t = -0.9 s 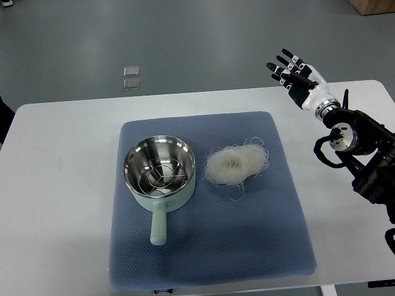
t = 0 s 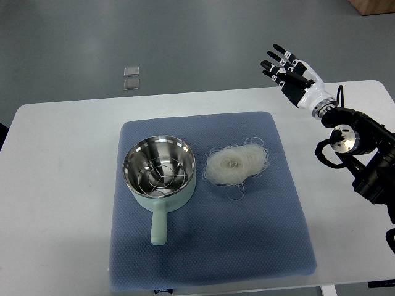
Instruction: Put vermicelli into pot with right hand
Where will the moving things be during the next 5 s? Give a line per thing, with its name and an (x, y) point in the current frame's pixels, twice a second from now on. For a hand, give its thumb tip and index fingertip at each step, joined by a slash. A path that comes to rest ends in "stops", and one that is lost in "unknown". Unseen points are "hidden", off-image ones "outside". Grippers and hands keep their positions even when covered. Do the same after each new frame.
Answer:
white vermicelli bundle: (236, 164) (236, 164) (236, 164) (236, 164) (236, 164) (235, 164) (231, 165) (220, 136) (196, 117) (159, 139) (154, 151)
black and white robot hand: (262, 64)/(274, 46) (265, 62)/(278, 43) (263, 72)/(270, 51) (254, 128)/(238, 97) (256, 161)/(224, 132) (257, 173)/(222, 146) (248, 175)/(221, 148) (234, 146)/(214, 118) (210, 126)/(191, 97) (174, 146)/(149, 120) (174, 134)/(148, 106)

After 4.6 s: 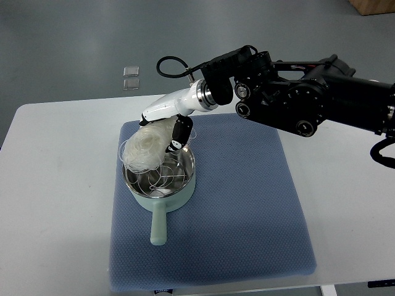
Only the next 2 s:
white vermicelli bundle: (151, 144) (155, 153) (158, 162) stops
black and white robot hand: (167, 150)/(141, 124) (176, 130)/(150, 101) (185, 110)/(159, 79) (230, 67)/(234, 39) (250, 63)/(267, 42)

